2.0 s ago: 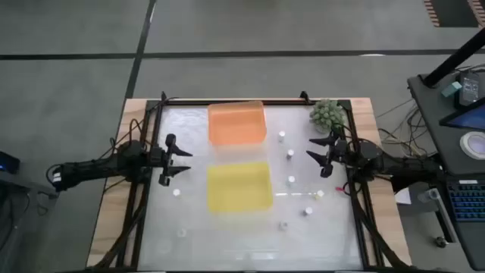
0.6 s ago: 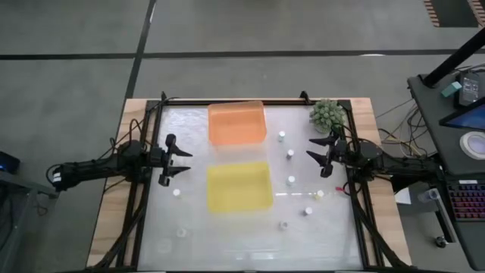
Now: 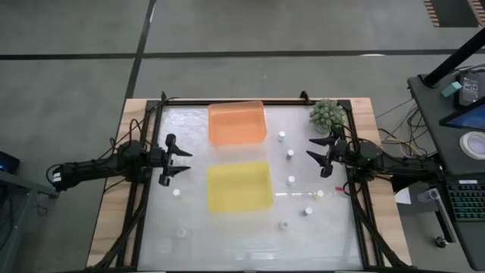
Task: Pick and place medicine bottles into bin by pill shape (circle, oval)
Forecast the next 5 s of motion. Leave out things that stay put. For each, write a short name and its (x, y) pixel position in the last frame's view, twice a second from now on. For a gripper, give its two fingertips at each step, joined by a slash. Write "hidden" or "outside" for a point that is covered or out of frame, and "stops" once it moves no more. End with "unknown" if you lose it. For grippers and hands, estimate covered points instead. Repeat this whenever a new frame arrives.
robot's left gripper: (193, 157)/(191, 168) (193, 158)/(191, 168) (193, 158)/(191, 168) (192, 150)/(191, 160) (181, 141)/(181, 153) (175, 138)/(174, 150) (175, 129)/(176, 139) stops
robot's right gripper: (305, 153)/(308, 142) (305, 153)/(308, 142) (306, 152)/(308, 142) (307, 150)/(308, 141) (309, 147)/(311, 137) (317, 137)/(319, 128) (318, 132)/(320, 123) (299, 127)/(304, 119) (282, 125)/(288, 118) (275, 116)/(283, 110) (276, 122)/(285, 116)

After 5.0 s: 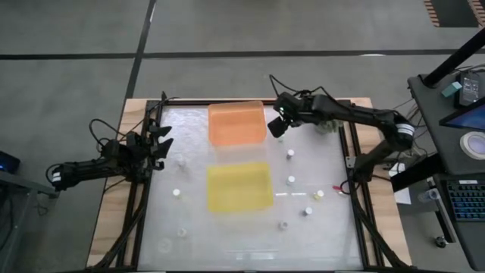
robot's right gripper: (276, 122)/(285, 116) (277, 129)/(285, 123) (277, 133)/(284, 127) (276, 133)/(283, 127) (275, 135)/(282, 129) (276, 134)/(281, 130) (276, 134)/(280, 131) (276, 127)/(279, 123) (266, 113)/(269, 109) (253, 112)/(256, 108) (246, 115)/(247, 111)

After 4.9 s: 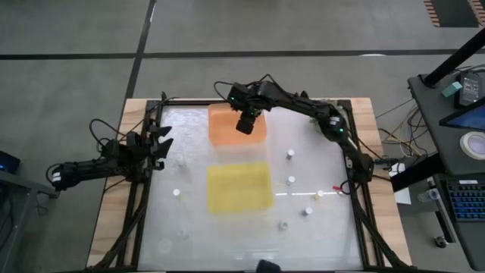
robot's left gripper: (175, 129)/(176, 139) (175, 129)/(176, 139) (175, 129)/(176, 139) (175, 129)/(176, 139) (175, 129)/(176, 139) (175, 129)/(176, 139) (175, 130)/(176, 140) (176, 132)/(175, 142) (184, 136)/(182, 146) (190, 137)/(186, 146) (224, 141)/(222, 149)
robot's right gripper: (246, 116)/(248, 111) (248, 112)/(250, 107) (245, 116)/(247, 112) (245, 118)/(247, 113) (246, 116)/(248, 111) (251, 115)/(253, 110) (248, 142)/(249, 137) (261, 165)/(261, 160) (286, 164)/(286, 160) (298, 161)/(298, 157) (312, 157)/(312, 153)

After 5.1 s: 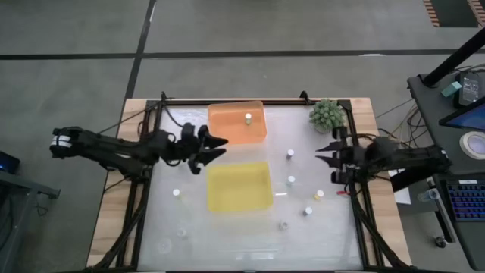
robot's left gripper: (228, 141)/(226, 149) (235, 162)/(239, 168) (247, 193)/(253, 196) (211, 222)/(221, 225) (181, 232)/(192, 235) (177, 231)/(189, 235) (176, 235)/(189, 241) (176, 234)/(188, 239) (166, 220)/(177, 227) (163, 220)/(174, 227) (161, 218)/(172, 224)
robot's right gripper: (316, 156)/(316, 152) (321, 154)/(321, 150) (322, 154)/(322, 150) (330, 161)/(330, 157) stops

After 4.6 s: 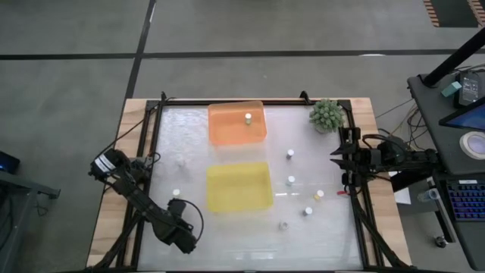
clear medicine bottle: hidden hidden hidden (226, 211) (259, 181) (261, 174) (263, 167) stops
robot's left gripper: (162, 220)/(173, 227) (162, 218)/(172, 224) (172, 221)/(177, 224) (231, 197)/(235, 203) (264, 174)/(265, 183) (266, 166)/(267, 175) (265, 161)/(266, 169) (265, 159)/(266, 167) (265, 158)/(266, 167) (265, 158)/(266, 167) (258, 154)/(258, 171)
robot's right gripper: (327, 160)/(326, 157) (327, 160)/(326, 157) (326, 160)/(326, 156) (319, 159)/(319, 156) (304, 162)/(304, 159) (290, 169)/(288, 158) (275, 170)/(272, 156) (265, 171)/(263, 156) (264, 168)/(263, 157) (264, 167)/(263, 159) (264, 169)/(263, 161)

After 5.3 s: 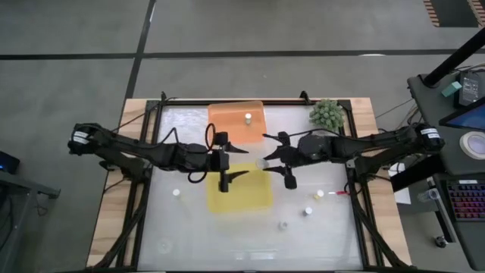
clear medicine bottle: (261, 164) (254, 169) hidden hidden (252, 178) (252, 178) (252, 177) (252, 174) stops
robot's left gripper: (248, 152)/(249, 169) (240, 148)/(241, 164) (222, 144)/(226, 159) (217, 140)/(221, 156) (217, 141)/(221, 157) (217, 144)/(220, 159) (217, 134)/(222, 150) (218, 131)/(225, 147) (222, 137)/(227, 152) (213, 138)/(220, 150) (195, 143)/(204, 151)
robot's right gripper: (263, 168)/(262, 160) (256, 174)/(255, 167) (251, 178)/(251, 172) (252, 180)/(251, 171) (255, 177)/(254, 166) (257, 147)/(258, 136) (270, 135)/(272, 126) (283, 147)/(285, 139) (282, 157)/(283, 148) (282, 151)/(282, 142) (284, 152)/(284, 142)

